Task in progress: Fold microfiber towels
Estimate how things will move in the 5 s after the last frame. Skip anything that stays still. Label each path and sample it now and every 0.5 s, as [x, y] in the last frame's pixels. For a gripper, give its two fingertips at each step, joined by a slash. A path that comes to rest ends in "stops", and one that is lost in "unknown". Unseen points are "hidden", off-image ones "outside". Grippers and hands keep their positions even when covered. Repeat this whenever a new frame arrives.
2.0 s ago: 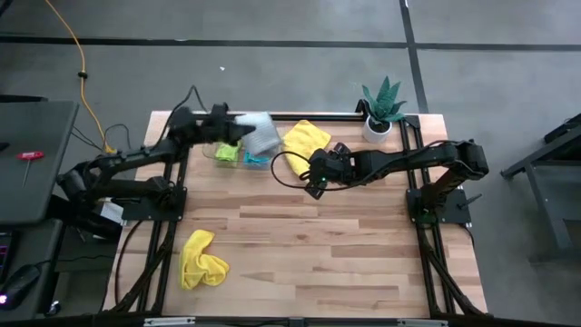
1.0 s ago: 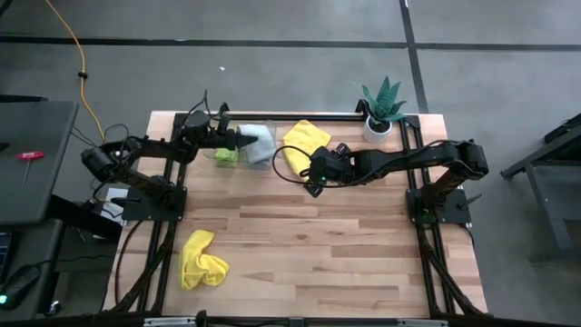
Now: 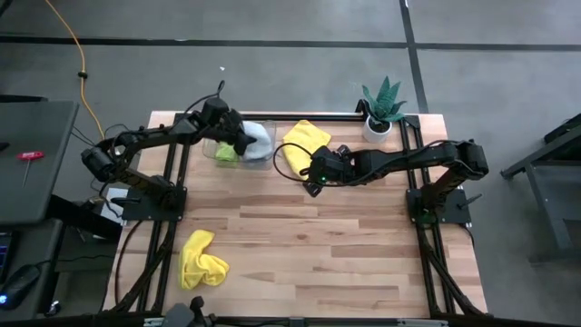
robot's left gripper: [255, 140]/[255, 140] [253, 143]/[254, 143] [256, 148]/[256, 148] [250, 146]/[251, 148] [247, 135]/[249, 144] [247, 118]/[249, 126] [247, 134]/[247, 134] [244, 145]/[244, 145] [256, 149]/[256, 149] [245, 130]/[245, 130] [244, 171]/[244, 171]
robot's right gripper: [311, 172]/[320, 164] [311, 172]/[320, 164] [311, 172]/[321, 164] [311, 172]/[321, 165] [311, 172]/[321, 165] [312, 172]/[322, 165] [312, 172]/[322, 164] [312, 171]/[322, 164] [312, 171]/[322, 164] [313, 175]/[322, 166] [328, 193]/[335, 184]

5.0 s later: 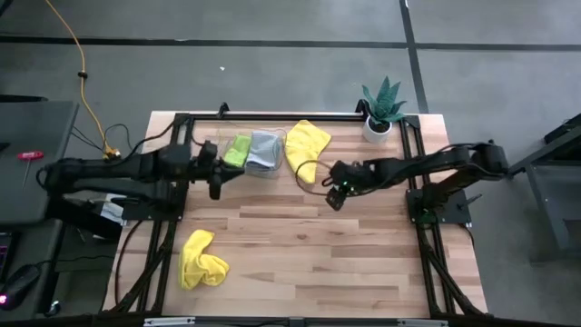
yellow microfiber towel: [306, 147] [306, 147] [306, 148] [307, 149] [310, 150] [313, 169] [314, 202] [314, 207] stops
robot's left gripper: [244, 171]/[244, 171] [246, 169]/[246, 169] [245, 174]/[245, 174] [245, 174]/[245, 174] [246, 178]/[246, 178] [246, 175]/[246, 175] [254, 182]/[254, 182] [265, 201]/[265, 201] [266, 207]/[266, 207] stops
robot's right gripper: [328, 193]/[335, 184] [315, 159]/[324, 156] [311, 155]/[318, 151] [314, 153]/[318, 151] [318, 149]/[318, 149] [313, 182]/[313, 182] [306, 240]/[306, 240] [309, 232]/[311, 224] [333, 200]/[339, 195] [330, 205]/[336, 204] [320, 213]/[325, 211]

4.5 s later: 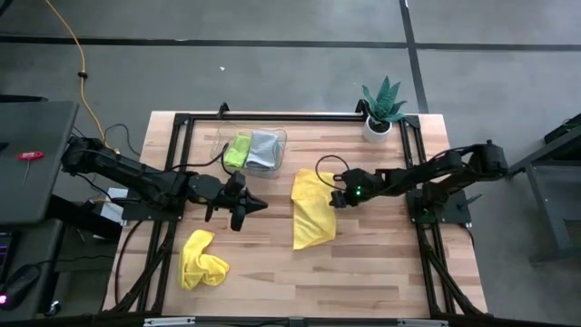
robot's right gripper: [330, 205]/[336, 204] [320, 213]/[325, 211] [322, 217]/[326, 213] [330, 201]/[336, 202] [318, 202]/[323, 204] [319, 204]/[325, 204] [317, 199]/[322, 200] [316, 203]/[317, 203] [310, 223]/[310, 223] [310, 227]/[310, 227] [305, 230]/[309, 229]

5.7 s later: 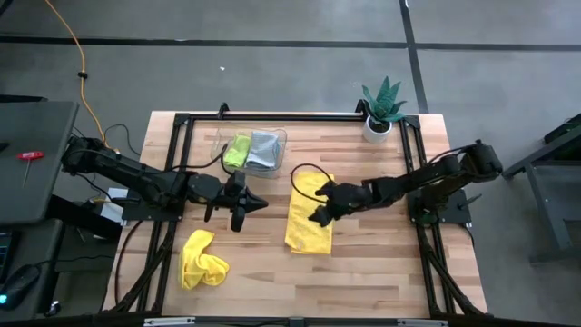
robot's left gripper: [268, 205]/[268, 205] [266, 212]/[266, 214] [279, 225]/[278, 235] [290, 250]/[286, 258] [293, 242]/[290, 251] [291, 248]/[290, 250] [290, 249]/[290, 249] [282, 247]/[282, 247] [283, 238]/[283, 238] [284, 250]/[284, 250] [285, 248]/[283, 254]
robot's right gripper: [309, 219]/[314, 216] [331, 253]/[331, 243] [328, 259]/[325, 249] [326, 261]/[324, 251] [327, 263]/[326, 253] [328, 258]/[328, 250] [329, 254]/[329, 253] [325, 258]/[325, 258] [322, 251]/[322, 251] stops

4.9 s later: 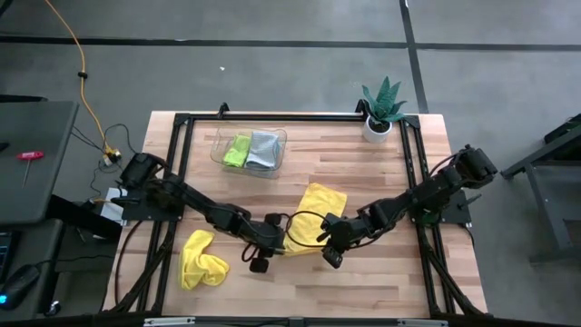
robot's left gripper: [284, 249]/[283, 254] [285, 240]/[282, 249] [287, 239]/[285, 249] [294, 241]/[291, 255] [290, 243]/[288, 257] [285, 238]/[284, 249] [284, 245]/[284, 246] [284, 248]/[284, 248] [284, 257]/[284, 258] [284, 262]/[282, 267] [289, 255]/[286, 264]

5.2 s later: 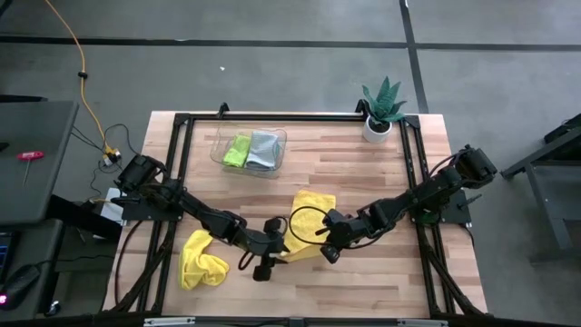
yellow microfiber towel: [309, 225] [309, 225] [310, 224] [309, 222] [308, 220] [307, 215] stops
robot's left gripper: [289, 252]/[287, 262] [289, 254]/[288, 264] [288, 255]/[288, 255] [282, 248]/[282, 249] [290, 214]/[290, 214] [297, 201]/[297, 201] [300, 194]/[300, 194] [300, 192]/[301, 194] [295, 176]/[297, 186] [286, 206]/[282, 216] [283, 209]/[283, 219]
robot's right gripper: [324, 245]/[324, 245] [324, 245]/[324, 245] [324, 245]/[324, 245] [321, 251]/[321, 251] [324, 227]/[324, 227] [329, 215]/[329, 215] [334, 213]/[334, 213] [336, 211]/[337, 211] [333, 208]/[343, 205] [321, 239]/[323, 228] [319, 249]/[319, 237]

